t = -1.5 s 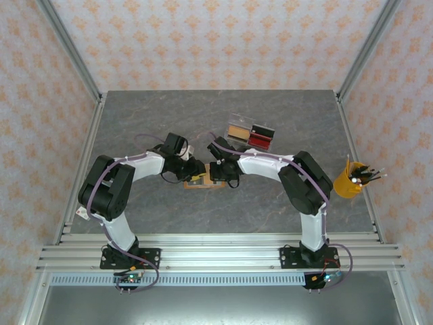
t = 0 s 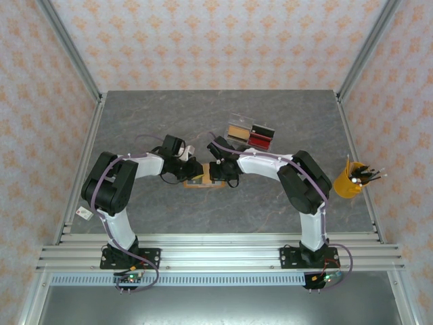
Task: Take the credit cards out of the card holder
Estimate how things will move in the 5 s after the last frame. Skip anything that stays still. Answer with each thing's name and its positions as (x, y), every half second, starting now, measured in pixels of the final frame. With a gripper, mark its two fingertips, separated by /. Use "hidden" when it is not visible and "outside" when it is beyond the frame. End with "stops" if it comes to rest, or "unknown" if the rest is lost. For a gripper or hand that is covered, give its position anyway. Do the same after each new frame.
gold credit card: (208, 174) (199, 170) (191, 166) (196, 154) (201, 143) (209, 134) (220, 127) (229, 125) (236, 128) (238, 130) (238, 132)
robot's left gripper: (203, 175)/(204, 174) (201, 173)/(201, 173) (188, 165)/(188, 165) (190, 151)/(191, 151) (197, 139)/(197, 138) (200, 138)/(200, 138) (189, 145)/(200, 137) (156, 155)/(179, 149) (152, 157)/(175, 150) (154, 159)/(177, 152) (157, 161)/(179, 153)
robot's right gripper: (214, 177)/(218, 177) (214, 177)/(218, 177) (213, 176)/(219, 177) (213, 145)/(222, 152) (209, 132)/(212, 141) (209, 132)/(209, 135) (214, 138)/(214, 138) (232, 121)/(232, 121) (232, 127)/(232, 127) (240, 127)/(240, 127) (237, 131)/(237, 131)

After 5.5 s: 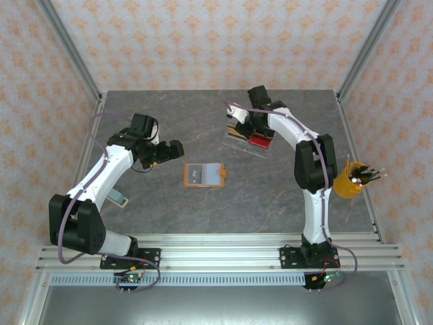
robot's left gripper: (159, 161)/(180, 154) (160, 161)/(181, 154) (162, 162)/(182, 154) (170, 177)/(189, 166) (163, 181)/(183, 169) (164, 182)/(180, 172) (181, 179)/(187, 175) (188, 170)/(191, 168) (189, 172)/(192, 171) (189, 174)/(193, 172) (192, 173)/(194, 173)
robot's right gripper: (237, 129)/(237, 129) (237, 130)/(238, 128) (237, 127)/(240, 123) (227, 154)/(234, 154) (199, 173)/(208, 172) (201, 176)/(210, 174) stops

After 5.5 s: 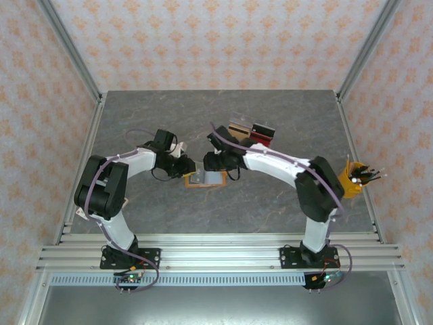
black credit card: (197, 173) (206, 171) (212, 171) (212, 172) (213, 173) (213, 173) (213, 173) (212, 173) (212, 172) (211, 172) (204, 170)
robot's left gripper: (193, 173)/(196, 171) (203, 174)/(209, 171) (211, 170)/(216, 167) (197, 173)/(202, 170) (202, 176)/(205, 173) (204, 173)/(207, 171) (204, 174)/(207, 173) (205, 175)/(208, 173) (206, 174)/(208, 173) (205, 173)/(206, 172) (199, 173)/(200, 173)
robot's right gripper: (208, 165)/(217, 165) (219, 161)/(230, 162) (224, 156)/(235, 158) (219, 163)/(225, 163) (217, 170)/(221, 170) stops

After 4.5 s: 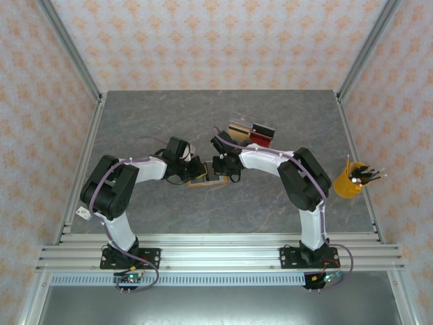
black credit card: (211, 172) (204, 170) (191, 166) (199, 157) (210, 147) (211, 145) (213, 148) (240, 137) (261, 127) stops
robot's left gripper: (205, 173)/(206, 172) (199, 173)/(200, 173) (188, 167)/(188, 167) (198, 154)/(198, 154) (205, 148)/(205, 148) (204, 146)/(204, 146) (184, 153)/(197, 146) (146, 153)/(171, 148) (142, 154)/(167, 148) (143, 156)/(168, 150) (144, 156)/(168, 150)
robot's right gripper: (218, 172)/(221, 172) (218, 172)/(221, 172) (217, 168)/(222, 168) (215, 149)/(226, 155) (211, 138)/(216, 145) (212, 140)/(214, 144) (217, 145)/(217, 145) (244, 133)/(244, 133) (264, 124)/(264, 124) (260, 125)/(260, 125) (262, 127)/(262, 127)

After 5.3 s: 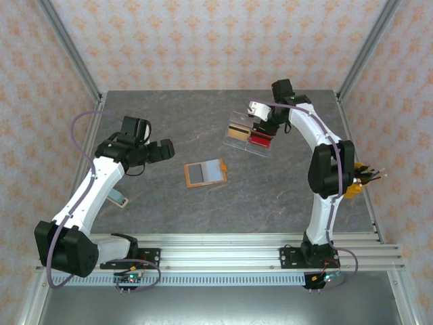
robot's left gripper: (145, 157)/(169, 151) (145, 157)/(169, 151) (145, 157)/(169, 151) (151, 162)/(174, 154) (168, 177)/(184, 163) (170, 179)/(184, 163) (170, 178)/(184, 163) (180, 177)/(187, 170) (188, 171)/(192, 167) stops
robot's right gripper: (262, 125)/(262, 125) (260, 128)/(260, 128) (259, 129)/(261, 125) (254, 126)/(258, 124) (225, 157)/(232, 156) (200, 174)/(209, 172) (201, 176)/(211, 173) stops

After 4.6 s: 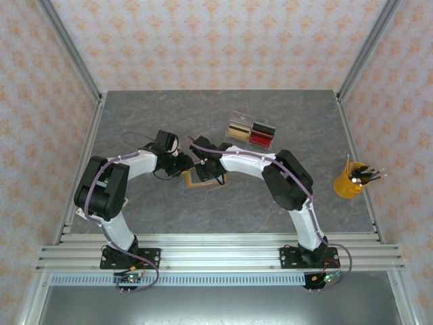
dark gray credit card: (196, 174) (196, 173) (197, 173) (198, 173) (200, 173) (207, 172) (211, 172) (213, 173) stops
robot's left gripper: (188, 169)/(193, 167) (190, 169)/(195, 166) (192, 171)/(196, 169) (194, 171)/(198, 169) (194, 174)/(199, 171) (207, 172)/(212, 169) (208, 168)/(213, 165) (193, 168)/(200, 164) (202, 173)/(206, 170) (204, 173)/(207, 171) (206, 171)/(208, 169)
robot's right gripper: (204, 176)/(209, 174) (204, 176)/(209, 174) (204, 176)/(208, 175) (204, 175)/(211, 174) (215, 160)/(230, 158) (223, 152)/(247, 151) (229, 151)/(253, 152) (219, 160)/(231, 160) (217, 168)/(221, 168) stops

